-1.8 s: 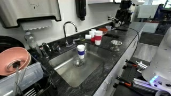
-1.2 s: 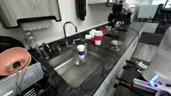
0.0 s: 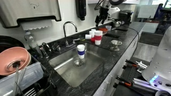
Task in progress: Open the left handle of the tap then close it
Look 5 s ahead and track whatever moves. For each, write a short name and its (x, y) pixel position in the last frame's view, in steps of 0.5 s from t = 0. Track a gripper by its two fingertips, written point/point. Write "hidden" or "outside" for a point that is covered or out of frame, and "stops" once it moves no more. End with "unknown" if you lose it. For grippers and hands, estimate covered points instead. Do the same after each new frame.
gripper: (102, 24)/(97, 26) (93, 25)/(89, 29) (91, 25)/(87, 29) (91, 26)/(88, 30) (89, 30)/(85, 33) (85, 32)/(82, 35) (83, 33)/(80, 36) (82, 35)/(80, 37) stops

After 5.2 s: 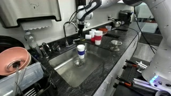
gripper: (81, 36)/(80, 38) (81, 36)/(80, 39) (81, 37)/(80, 39) (80, 38)/(80, 39) (80, 39)/(80, 39) (80, 39)/(80, 39) (80, 39)/(80, 39) (80, 39)/(80, 39) stops

